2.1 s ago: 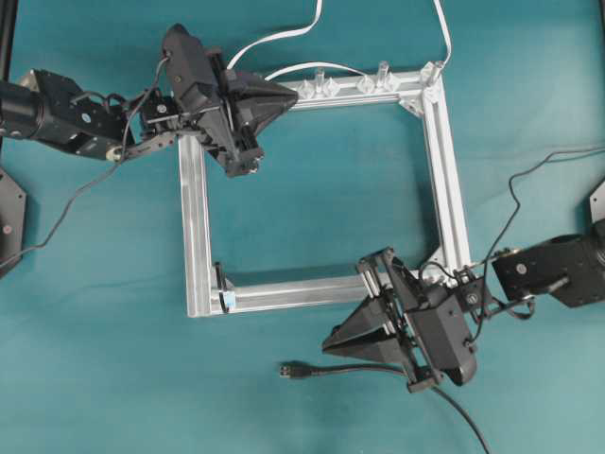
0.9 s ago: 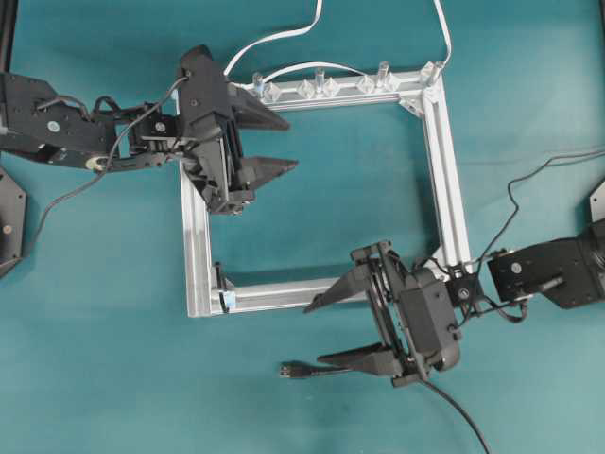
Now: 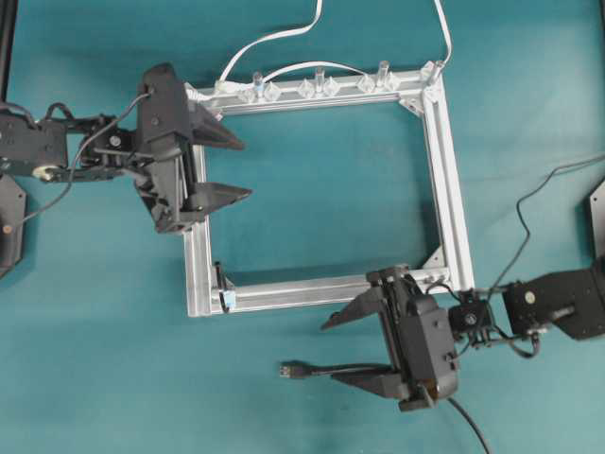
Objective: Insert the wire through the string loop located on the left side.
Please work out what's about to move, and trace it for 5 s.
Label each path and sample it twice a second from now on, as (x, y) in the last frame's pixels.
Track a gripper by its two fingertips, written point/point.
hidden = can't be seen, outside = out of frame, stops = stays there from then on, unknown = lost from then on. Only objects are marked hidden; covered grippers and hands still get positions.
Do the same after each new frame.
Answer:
black USB cable: (396, 372) (396, 372) (396, 372) (396, 372) (396, 372) (396, 373) (395, 379) (395, 379) (400, 371) (404, 363) (408, 356)
robot's left gripper: (241, 140)/(250, 199) (233, 145)/(242, 204) (213, 158)/(219, 219) stops
robot's right gripper: (337, 386)/(324, 326) (332, 383)/(328, 321) (322, 397)/(318, 337) (328, 397)/(323, 340) (329, 394)/(325, 339) (329, 396)/(324, 342) (334, 382)/(334, 375) (332, 383)/(332, 376) (330, 376)/(329, 369) (324, 359)/(323, 352) (325, 361)/(324, 354)

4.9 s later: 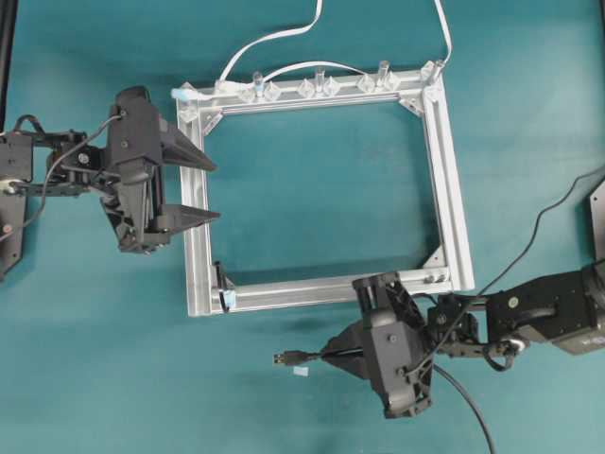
black USB cable: (407, 357) (409, 351) (410, 345) (410, 316) (407, 305) (406, 305) (406, 305) (406, 304) (406, 303) (397, 301) (380, 306)
robot's left gripper: (212, 161)/(217, 222) (212, 161)/(217, 222) (212, 161)/(217, 222) (212, 162)/(217, 222) (212, 162)/(217, 223) (212, 162)/(217, 223) (212, 163)/(216, 223) (210, 164)/(215, 224) (210, 163)/(215, 224) (188, 172)/(190, 233) (170, 202)/(168, 263)
robot's right gripper: (325, 361)/(323, 353) (324, 360)/(323, 352) (321, 347)/(320, 339) (308, 309)/(307, 301) (299, 295)/(298, 287) (298, 293)/(297, 285) (298, 293)/(297, 285) (298, 293)/(297, 285) (298, 292)/(297, 285) (285, 290)/(284, 282) (256, 288)/(255, 281)

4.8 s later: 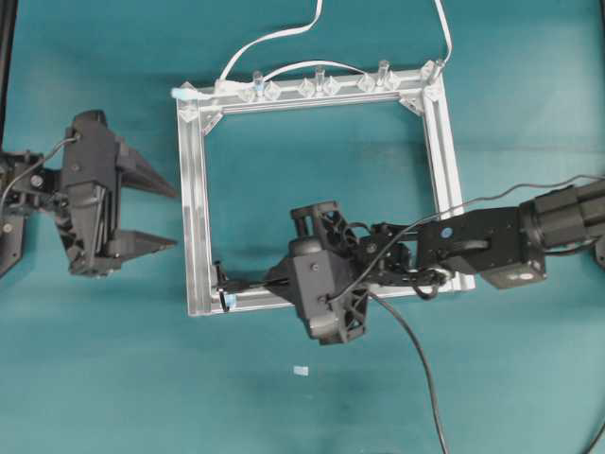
black USB cable: (384, 304) (374, 309) (370, 310) (367, 311) (367, 311) (367, 311) (367, 311) (367, 311) (365, 312) (358, 320) (345, 351)
robot's left gripper: (174, 189)/(174, 250) (168, 213)/(163, 275) (165, 222)/(158, 284) (165, 223)/(157, 285) (173, 240)/(171, 302) (191, 251)/(190, 313) (208, 259)/(208, 315) (203, 277)/(203, 293) (203, 277)/(203, 293) (186, 274)/(186, 291) (138, 271)/(137, 287)
robot's right gripper: (265, 289)/(264, 282) (244, 288)/(243, 280) (229, 285)/(229, 278) (227, 283)/(226, 276) (227, 283)/(226, 276) (226, 283)/(226, 276) (226, 283)/(226, 276) (226, 283)/(225, 276) (226, 285)/(225, 278) (232, 313)/(221, 249) (232, 313)/(221, 249)

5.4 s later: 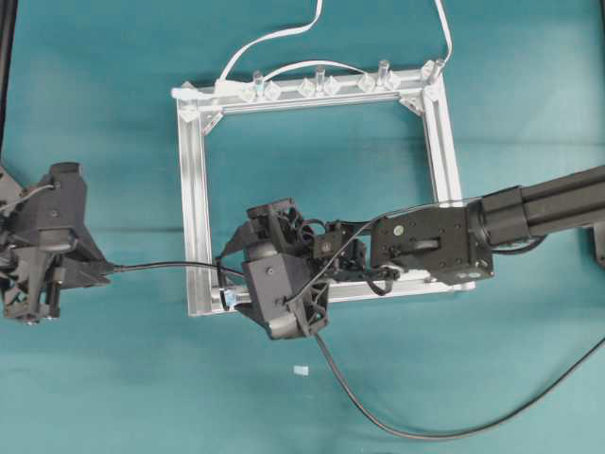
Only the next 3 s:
robot's left gripper: (106, 266)/(105, 282) (104, 267)/(102, 283) (104, 253)/(99, 297) (106, 245)/(98, 302) (109, 218)/(100, 278) (91, 184)/(85, 246) (87, 182)/(83, 243)
robot's right gripper: (233, 313)/(221, 250) (233, 313)/(221, 250) (233, 313)/(221, 250) (232, 313)/(221, 250) (219, 289)/(211, 220) (222, 274)/(216, 201) (236, 260)/(236, 186)

